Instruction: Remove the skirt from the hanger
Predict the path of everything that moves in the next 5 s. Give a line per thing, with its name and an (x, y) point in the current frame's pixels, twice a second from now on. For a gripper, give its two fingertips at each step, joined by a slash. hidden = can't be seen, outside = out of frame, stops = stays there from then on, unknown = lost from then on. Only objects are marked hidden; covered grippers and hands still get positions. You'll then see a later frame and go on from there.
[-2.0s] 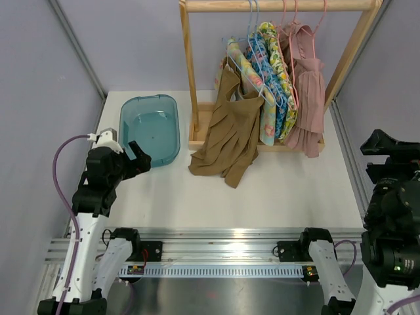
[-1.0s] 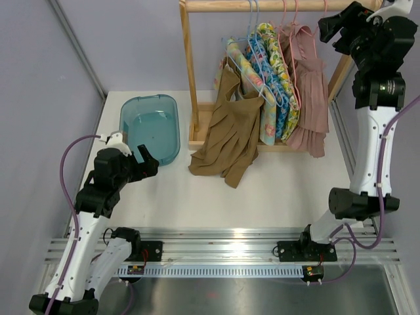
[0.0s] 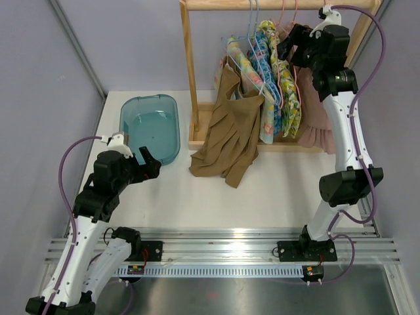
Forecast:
dusty pink skirt: (312, 92) (313, 91) (307, 91) (296, 89) (302, 90) (308, 128) (310, 159) (311, 167) (313, 171) (317, 183) (318, 176)
pink wire hanger: (316, 49) (319, 49) (314, 48) (310, 46) (320, 50) (334, 89) (340, 123) (341, 130) (342, 131) (343, 140) (344, 137)
robot's left gripper: (138, 167)/(160, 163) (138, 167)/(160, 163) (138, 167)/(160, 163) (137, 168)/(159, 163) (132, 167)/(155, 161) (175, 115)/(200, 120) (289, 182)/(311, 208) (300, 183)/(324, 210) (315, 193)/(318, 196) (304, 213)/(304, 213) (285, 259)/(285, 259)
robot's right gripper: (278, 47)/(298, 52) (296, 29)/(323, 34) (295, 42)/(315, 46) (309, 33)/(309, 33) (318, 31)/(318, 31) (342, 65)/(342, 65) (341, 107)/(341, 107) (341, 113)/(341, 113) (345, 110)/(345, 110) (344, 126)/(344, 126) (341, 122)/(341, 122)

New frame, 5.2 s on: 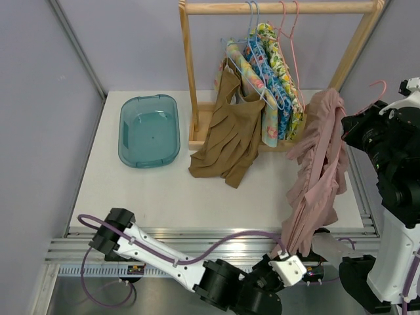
dusty pink skirt: (318, 172) (317, 184) (308, 170) (285, 175) (222, 178) (159, 145) (132, 111) (139, 125) stops
pink wire hanger: (344, 135) (340, 129) (342, 121) (325, 161) (304, 193) (303, 186) (306, 175) (329, 151) (337, 89) (337, 56) (339, 53)
robot's left gripper: (285, 264)/(285, 264) (320, 271)/(320, 271) (272, 266)/(272, 266) (248, 209)/(248, 209) (158, 114)/(158, 114) (119, 20)/(119, 20) (144, 44)/(144, 44) (148, 112)/(171, 108) (129, 155)/(154, 152) (129, 165)/(154, 163) (131, 165)/(156, 163)
robot's right gripper: (347, 117)/(347, 117) (348, 109)/(348, 109) (356, 87)/(356, 87) (317, 129)/(317, 129) (302, 179)/(302, 179) (300, 156)/(300, 156) (299, 152)/(299, 152) (338, 120)/(338, 120) (344, 63)/(344, 63) (345, 24)/(345, 24) (336, 36)/(336, 37)

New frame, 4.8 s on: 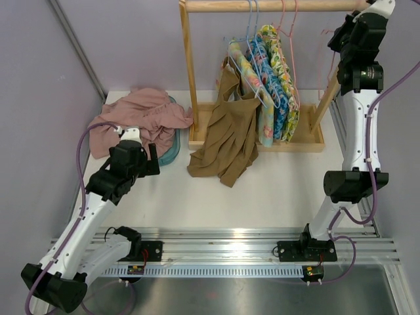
pink wire hanger: (337, 53) (342, 54) (341, 53) (343, 53) (341, 53) (342, 53) (348, 64) (354, 80) (349, 81) (352, 64) (352, 63)
lemon print skirt: (282, 83) (282, 80) (283, 81) (282, 81) (281, 82) (285, 82) (299, 96) (314, 114) (311, 113) (304, 84) (313, 99)
pink wire hanger: (291, 54) (291, 54) (291, 54) (291, 54) (291, 54) (298, 54) (310, 66) (322, 82) (322, 81) (322, 60) (331, 80)
blue floral skirt: (270, 85) (270, 84) (271, 84) (269, 83) (267, 81) (269, 84) (274, 97) (278, 112) (272, 108) (269, 86) (272, 94)
pink wire hanger: (279, 55) (279, 55) (279, 55) (278, 55) (277, 55) (279, 55) (283, 68) (286, 84) (282, 83) (279, 64) (282, 64)
pastel floral skirt: (251, 91) (251, 89) (251, 89) (251, 89) (251, 89) (251, 89) (251, 96) (252, 107) (251, 108) (252, 95) (252, 96)
blue wire hanger: (260, 54) (260, 54) (260, 54) (260, 54) (260, 54) (260, 54) (261, 66) (262, 81) (259, 81) (259, 64) (261, 63)
robot's left gripper: (130, 165)/(155, 163) (131, 166)/(156, 164) (129, 170)/(154, 168) (128, 172)/(154, 169) (128, 172)/(153, 169) (128, 172)/(153, 169) (141, 152)/(168, 154) (243, 156)/(265, 180) (274, 180)/(293, 208) (264, 182)/(283, 209) (266, 175)/(287, 202)
robot's right gripper: (338, 31)/(338, 31) (325, 36)/(350, 47) (311, 34)/(333, 42) (288, 45)/(307, 52) (283, 52)/(293, 55) (291, 52)/(291, 52) (308, 65)/(308, 65) (320, 85)/(320, 85) (318, 79)/(318, 79) (319, 47)/(319, 47) (329, 75)/(329, 75)

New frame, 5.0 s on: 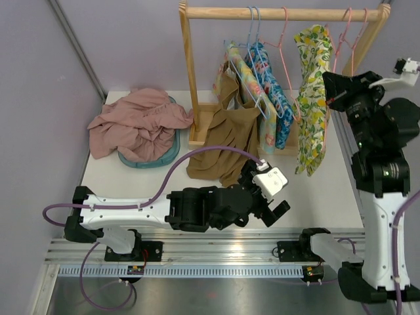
pink wire hanger: (352, 63) (350, 63) (354, 63) (345, 63) (343, 63) (343, 59) (343, 58) (345, 58) (341, 61) (341, 63) (348, 63)
lemon print skirt: (313, 98) (320, 108) (319, 114) (319, 122) (279, 207) (247, 220) (164, 193) (162, 124) (139, 113) (138, 120) (136, 121)
pink wire hanger: (331, 79) (342, 96) (345, 105) (348, 108) (355, 89) (329, 69) (319, 63) (323, 54) (328, 61) (326, 63) (332, 62)
blue floral skirt: (272, 94) (275, 94) (270, 91) (275, 96) (272, 91) (274, 94) (270, 84) (274, 90) (273, 84) (278, 97) (277, 91)
robot's left gripper: (266, 176)/(287, 202) (290, 181)/(309, 209) (301, 181)/(312, 196) (300, 194)/(300, 194) (252, 258)/(252, 258) (221, 185)/(221, 185) (169, 140)/(169, 140) (102, 36)/(102, 36) (111, 82)/(131, 79) (112, 113)/(139, 108) (126, 170)/(151, 166)
robot's right gripper: (327, 73)/(327, 73) (339, 87)/(339, 87) (340, 97)/(340, 97) (345, 102)/(345, 102) (353, 83)/(353, 83) (327, 64)/(327, 64) (317, 60)/(317, 60) (322, 46)/(322, 46) (318, 57)/(333, 71) (324, 48)/(344, 62) (272, 48)/(291, 56)

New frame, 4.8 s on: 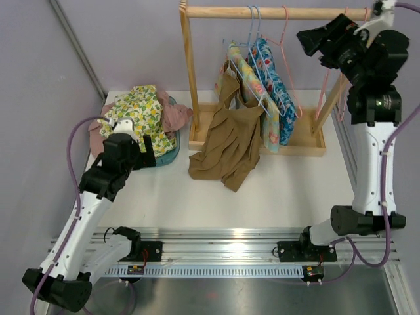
pink wire hanger: (348, 63) (349, 62) (349, 61) (344, 60) (345, 60) (345, 60) (345, 60) (345, 60) (345, 60) (344, 56) (343, 52)
pink wire hanger: (331, 62) (334, 62) (337, 61) (333, 60) (333, 60) (333, 60) (328, 60) (327, 60) (328, 60) (329, 56) (328, 52)
blue floral skirt: (276, 91) (278, 91) (281, 90) (283, 84) (300, 104) (304, 118) (302, 121) (303, 130) (264, 208) (221, 192) (187, 164)
pink wire hanger: (283, 62) (286, 62) (291, 61) (304, 59) (318, 77) (326, 92) (330, 100) (333, 106) (330, 98) (314, 72) (304, 50)
blue wire hanger: (261, 62) (261, 62) (261, 61) (261, 60) (261, 60) (261, 60) (261, 60) (261, 60) (261, 60) (261, 56) (262, 52)
robot's left gripper: (126, 156)/(152, 153) (125, 167)/(150, 163) (127, 167)/(152, 164) (159, 126)/(187, 130) (273, 154)/(294, 182) (286, 169)/(306, 198) (289, 172)/(307, 197) (296, 181)/(296, 181) (256, 256)/(256, 256) (236, 198)/(236, 198) (162, 114)/(162, 114)
robot's right gripper: (299, 34)/(318, 43) (270, 62)/(287, 70) (278, 61)/(278, 61) (292, 54)/(292, 54) (303, 76)/(303, 76) (313, 89)/(313, 89) (314, 95)/(314, 95) (315, 103)/(315, 103) (315, 95)/(315, 95) (298, 74)/(298, 74) (291, 55)/(291, 55)

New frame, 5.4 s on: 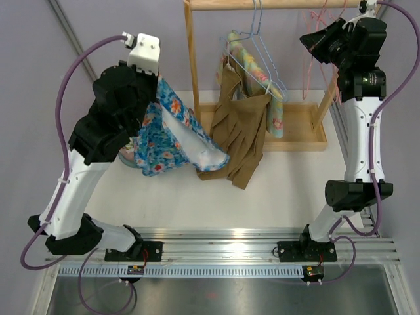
blue floral skirt: (176, 134) (164, 105) (145, 117) stops
pink wire hanger: (311, 43) (312, 46) (311, 50) (310, 50) (313, 50) (315, 50) stops
pastel floral skirt: (256, 84) (257, 88) (256, 87) (256, 87) (256, 87) (263, 84) (270, 84) (280, 94) (293, 109) (300, 121) (304, 125)
blue wire hanger: (262, 50) (264, 51) (264, 51) (264, 51) (264, 51) (269, 49) (281, 49) (295, 57) (309, 71) (322, 89) (328, 98)
robot's left gripper: (147, 71)/(147, 71) (99, 46)/(99, 46) (119, 111)/(142, 107) (131, 146)/(156, 142) (139, 172)/(163, 170) (139, 172)/(164, 171) (140, 172)/(165, 171) (141, 168)/(166, 168) (202, 145)/(227, 158) (284, 175)/(307, 199) (304, 175)/(316, 188)
robot's right gripper: (303, 39)/(303, 39) (298, 49)/(298, 49) (299, 51)/(316, 66) (290, 38)/(308, 44) (269, 55)/(284, 61) (272, 62)/(273, 63) (278, 55)/(278, 55) (297, 55)/(297, 55) (306, 85)/(306, 85) (323, 106)/(323, 106) (325, 113)/(325, 113)

